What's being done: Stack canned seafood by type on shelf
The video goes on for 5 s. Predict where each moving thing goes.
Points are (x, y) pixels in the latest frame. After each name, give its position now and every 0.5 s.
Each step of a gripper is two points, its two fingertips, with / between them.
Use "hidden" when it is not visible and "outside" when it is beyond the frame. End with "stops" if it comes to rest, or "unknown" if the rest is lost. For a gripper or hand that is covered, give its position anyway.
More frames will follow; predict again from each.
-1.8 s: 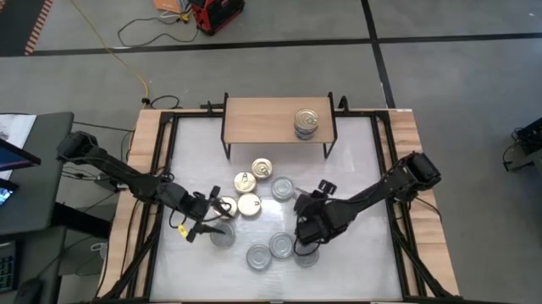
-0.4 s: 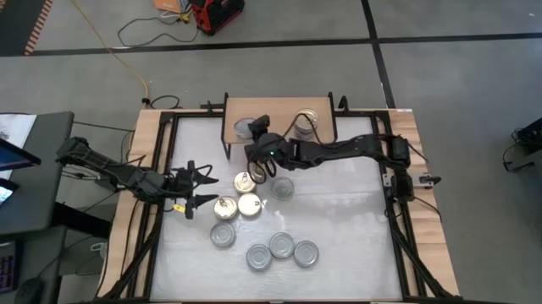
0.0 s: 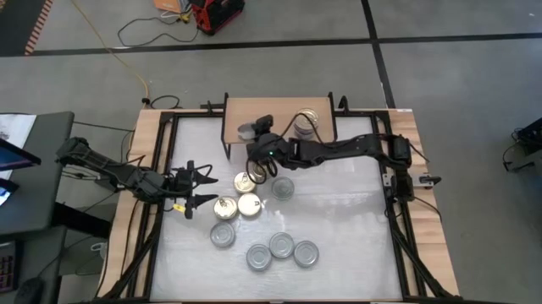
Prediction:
silver can: (248, 132) (250, 133) (250, 133) (251, 132) (253, 127) (254, 122) stops
robot's right gripper: (253, 133)/(253, 124) (252, 139)/(252, 127) (250, 143)/(250, 130) (247, 143)/(248, 130) (250, 139)/(251, 125) (249, 161)/(249, 147) (292, 220)/(296, 206) (303, 248)/(307, 238) (312, 247)/(317, 236) (315, 245)/(318, 239) (319, 232)/(320, 230)

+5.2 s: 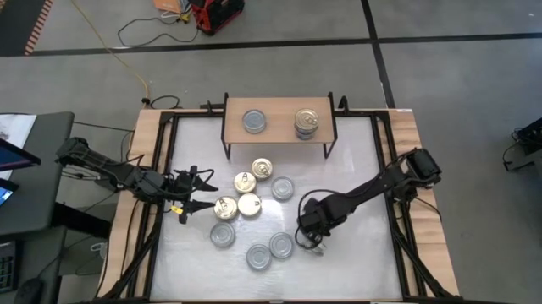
silver can: (314, 246) (313, 244) hidden hidden hidden hidden (276, 182) (253, 133) (251, 118) stops
robot's left gripper: (218, 191)/(216, 204) (218, 190)/(216, 204) (218, 185)/(217, 198) (218, 184)/(217, 198) (216, 204)/(210, 218) (217, 198)/(213, 212) (220, 190)/(218, 204) (219, 197)/(217, 209) stops
robot's right gripper: (323, 222)/(325, 220) (319, 216)/(321, 213) (315, 249)/(316, 237) (313, 250)/(318, 232) (315, 250)/(319, 235) (315, 237)/(317, 229) (275, 183)/(275, 175) (254, 132)/(254, 124) (252, 124)/(252, 116) (255, 121)/(255, 113) (254, 128)/(254, 117)

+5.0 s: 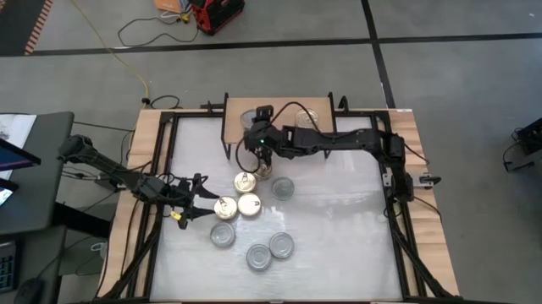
silver can: (281, 245) (281, 245) (281, 245) (281, 245) (281, 245) (281, 245) (281, 245) (282, 245) (290, 238) (297, 231) hidden
robot's right gripper: (254, 128)/(254, 117) (252, 129)/(253, 113) (250, 129)/(252, 113) (253, 181)/(257, 164) (280, 232)/(284, 216) (286, 242)/(292, 228) (286, 241)/(292, 232) (292, 240)/(294, 236) (297, 231)/(297, 231) (307, 212)/(308, 211) (299, 225)/(300, 223)

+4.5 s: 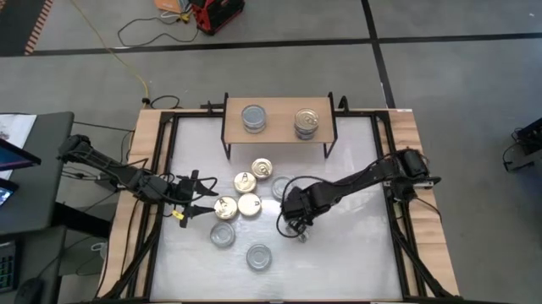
silver can: (297, 231) hidden hidden hidden hidden hidden hidden (275, 180) (258, 135) (252, 115) (252, 115)
robot's left gripper: (218, 196)/(216, 209) (218, 196)/(216, 209) (219, 191)/(217, 204) (219, 189)/(218, 203) (219, 189)/(218, 203) (219, 189)/(218, 203) (216, 188)/(213, 203) (215, 184)/(214, 199) (215, 197)/(210, 211) stops
robot's right gripper: (307, 212)/(308, 211) (299, 225)/(300, 223) (294, 238)/(296, 226) (286, 231)/(293, 214) (290, 231)/(297, 214) (296, 230)/(299, 221) (292, 218)/(294, 209) (272, 182)/(272, 174) (255, 131)/(254, 123) (254, 119)/(254, 109) (255, 124)/(255, 113)

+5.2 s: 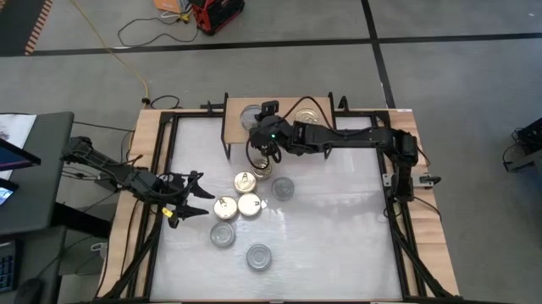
silver can: (283, 188) (283, 188) (283, 188) (283, 188) hidden hidden (283, 188) (290, 191) stops
robot's right gripper: (256, 126)/(256, 113) (257, 123)/(258, 110) (257, 124)/(258, 110) (257, 123)/(259, 109) (259, 170)/(260, 155) (285, 201)/(288, 190) (290, 201)/(292, 192) (295, 205)/(298, 197) (301, 212)/(304, 204) (301, 196)/(306, 190) (299, 195)/(304, 192)

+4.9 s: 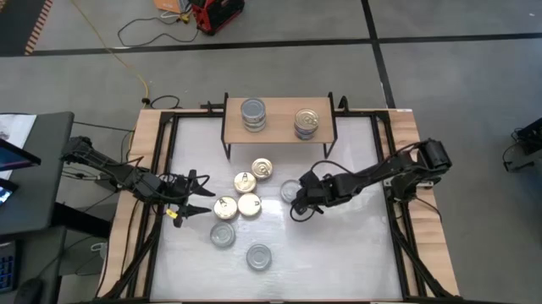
silver can: (292, 192) (299, 195) (304, 198) (302, 198) (306, 198) hidden hidden hidden (284, 184) (260, 158) (258, 111)
robot's left gripper: (215, 197)/(212, 210) (215, 197)/(212, 210) (215, 197)/(212, 210) (215, 199)/(211, 213) (216, 189)/(214, 202) (216, 188)/(215, 201) (215, 196)/(212, 209) (215, 194)/(213, 207) (215, 182)/(215, 196) (215, 182)/(215, 197) (214, 174)/(216, 188)
robot's right gripper: (300, 194)/(305, 191) (305, 193)/(308, 191) (313, 198)/(316, 195) (308, 195)/(310, 191) (301, 198)/(301, 180) (307, 200)/(300, 183) (308, 199)/(300, 188) (304, 196)/(300, 189) (288, 190)/(288, 181) (262, 150)/(263, 142) (267, 101)/(270, 97)

